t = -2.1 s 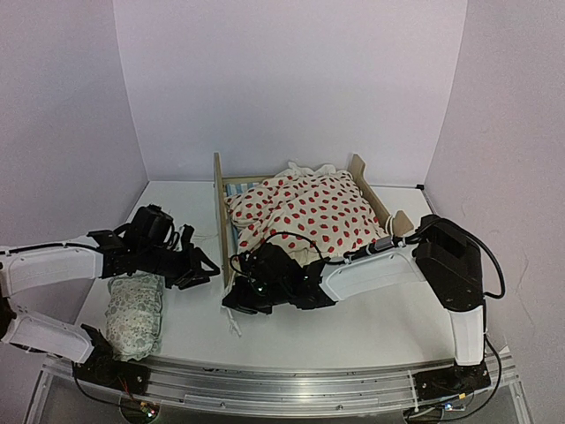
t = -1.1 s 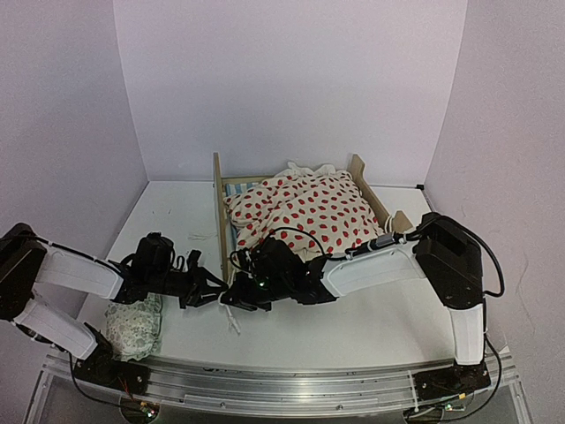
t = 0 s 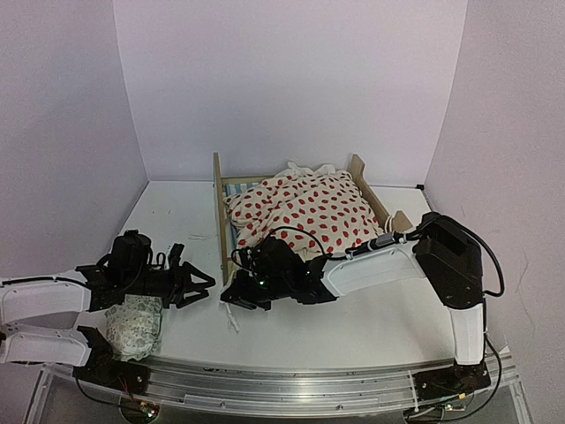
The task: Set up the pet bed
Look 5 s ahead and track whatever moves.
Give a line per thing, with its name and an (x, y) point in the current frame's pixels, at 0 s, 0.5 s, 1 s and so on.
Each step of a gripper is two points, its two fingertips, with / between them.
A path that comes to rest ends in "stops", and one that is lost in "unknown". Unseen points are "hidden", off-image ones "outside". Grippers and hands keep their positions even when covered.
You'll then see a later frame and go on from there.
robot's left gripper: (207, 293)/(214, 282) (211, 303)/(217, 289) (231, 288)/(234, 277) (231, 282)/(232, 281) stops
robot's right gripper: (224, 298)/(224, 298) (219, 295)/(220, 295) (220, 295)/(220, 296) (215, 294)/(226, 299) (228, 289)/(244, 295) (233, 279)/(244, 284) (238, 275)/(248, 280) (237, 275)/(248, 283) stops

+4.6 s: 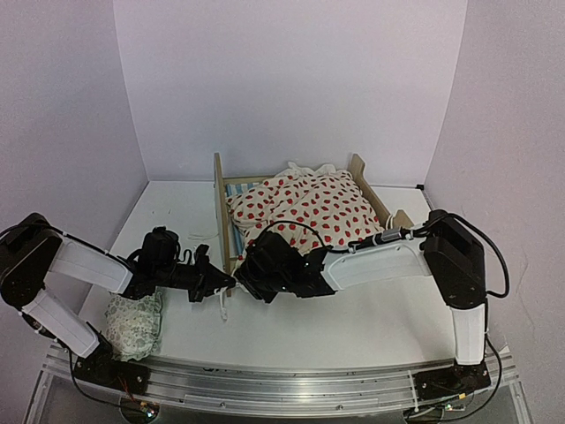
robot's left gripper: (234, 282)/(234, 281) (234, 283)/(234, 282) (232, 283)/(233, 282) (232, 283)/(233, 282) (234, 282)/(234, 281) (233, 282)/(233, 281) (233, 281)/(233, 281) (234, 280)/(234, 280) (233, 280)/(234, 280) (229, 286)/(240, 268) (218, 279)/(231, 262)
robot's right gripper: (236, 275)/(244, 283) (236, 276)/(245, 287) (242, 292)/(256, 300) (230, 315)/(242, 310) (232, 316)/(238, 303) (235, 305)/(240, 292) (231, 290)/(237, 277) (236, 297)/(241, 285) (236, 286)/(236, 284) (238, 286)/(239, 285) (238, 281)/(239, 281)

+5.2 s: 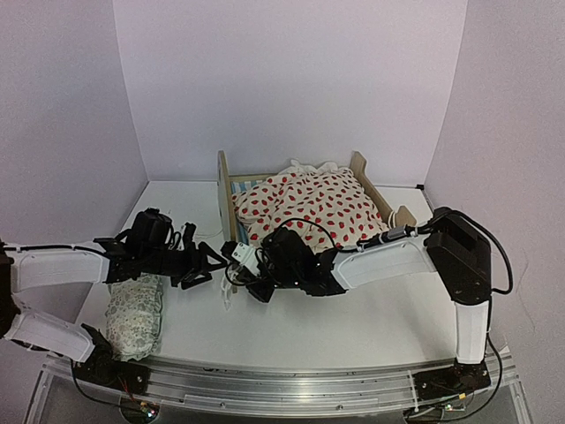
robot's left gripper: (211, 276)/(226, 264) (215, 290)/(233, 287) (214, 303)/(230, 303) (227, 301)/(242, 302) (228, 301)/(249, 303) (227, 302)/(249, 308) (235, 294)/(244, 298) (240, 286)/(240, 286) (233, 286)/(233, 286) (238, 288)/(239, 288) (243, 281)/(243, 281)
robot's right gripper: (239, 278)/(239, 277) (244, 276)/(244, 275) (248, 273)/(248, 273) (247, 274)/(247, 273) (244, 270)/(244, 270) (244, 270)/(245, 269) (245, 271)/(245, 270) (250, 272)/(250, 272) (269, 269)/(270, 268) (290, 274)/(291, 274) (309, 255)/(310, 255)

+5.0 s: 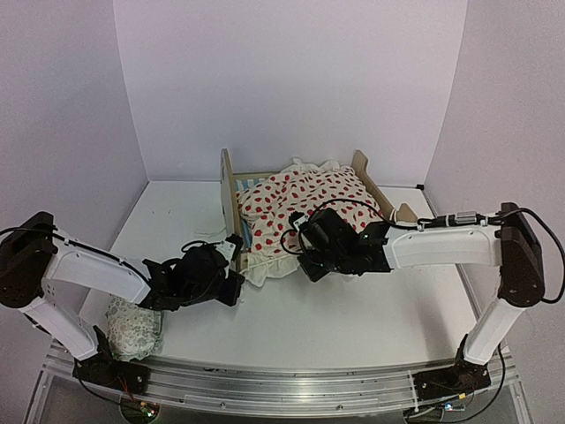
wooden pet bed frame: (313, 218) (311, 216) (310, 216) (310, 216) (310, 216) (310, 216) (304, 214) (293, 217) stops
strawberry-print ruffled cushion: (313, 218) (313, 217) (312, 217) (312, 217) (312, 217) (312, 217) (306, 218) (296, 224) (293, 228) stops
robot's left gripper: (241, 279)/(241, 279) (234, 277)/(235, 277) (213, 272)/(230, 274) (217, 229)/(246, 233) (221, 217)/(249, 222) (216, 216)/(242, 220) (205, 213)/(230, 217) (187, 199)/(209, 208) (196, 182)/(217, 191) (193, 175)/(222, 185) (214, 150)/(239, 165)
robot's right gripper: (309, 255)/(310, 254) (301, 246)/(302, 246) (288, 263)/(305, 253) (317, 210)/(343, 203) (383, 211)/(408, 210) (402, 212)/(420, 213) (398, 219)/(404, 220) (378, 248)/(389, 251) (352, 284)/(364, 285) (352, 275)/(374, 275) (356, 238)/(381, 235)

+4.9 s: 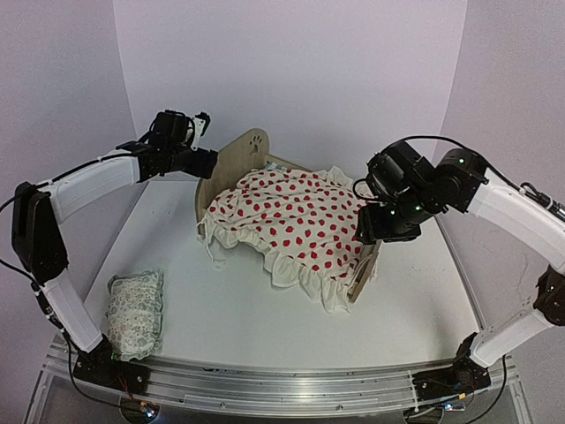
strawberry-print ruffled cushion: (292, 228) (292, 228) (292, 228) (294, 228) (295, 227) (298, 220) (296, 214) (292, 211) (291, 210) stops
robot's left gripper: (188, 154)/(217, 164) (290, 212)/(303, 234) (330, 256)/(341, 276) (328, 257)/(338, 275) (333, 264)/(333, 264) (335, 243)/(335, 244) (331, 214)/(331, 214) (318, 192)/(318, 192) (314, 185)/(315, 185) (316, 189)/(316, 189) (313, 185)/(313, 185)
robot's right gripper: (357, 237)/(382, 235) (374, 226)/(400, 224) (408, 228)/(435, 230) (412, 230)/(438, 234) (412, 231)/(438, 234) (398, 221)/(425, 220) (389, 214)/(415, 213) (387, 218)/(413, 217) (375, 228)/(399, 227) (346, 249)/(363, 246) (329, 240)/(340, 236)

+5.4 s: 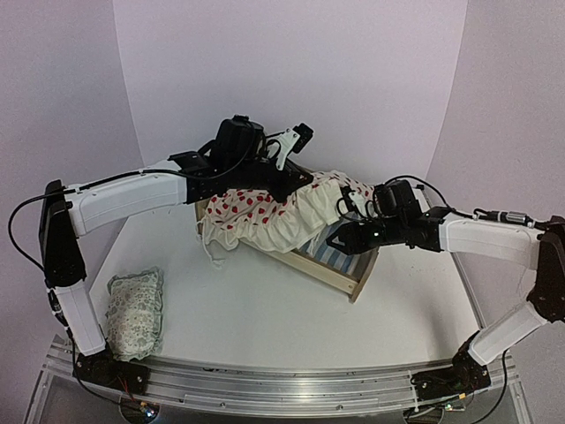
strawberry-print ruffled cushion: (286, 207) (286, 207) (286, 207) (286, 207) (286, 208) (286, 212) (287, 216) (287, 219) (287, 222) stops
robot's left gripper: (310, 179)/(310, 180) (310, 179)/(311, 179) (310, 179)/(310, 179) (310, 179)/(310, 179) (310, 179)/(310, 179) (315, 187)/(315, 187) (320, 202)/(320, 202) (317, 218)/(317, 218) (314, 225)/(314, 225) (314, 230)/(314, 230) (313, 239)/(313, 239)
robot's right gripper: (328, 241)/(339, 238) (325, 235)/(334, 232) (325, 235)/(325, 235) (323, 231)/(332, 229) (327, 228)/(328, 228) (349, 225)/(350, 224) (366, 235)/(366, 234) (363, 249)/(363, 248) (356, 255)/(356, 254) (361, 252)/(361, 251) (362, 255)/(362, 255)

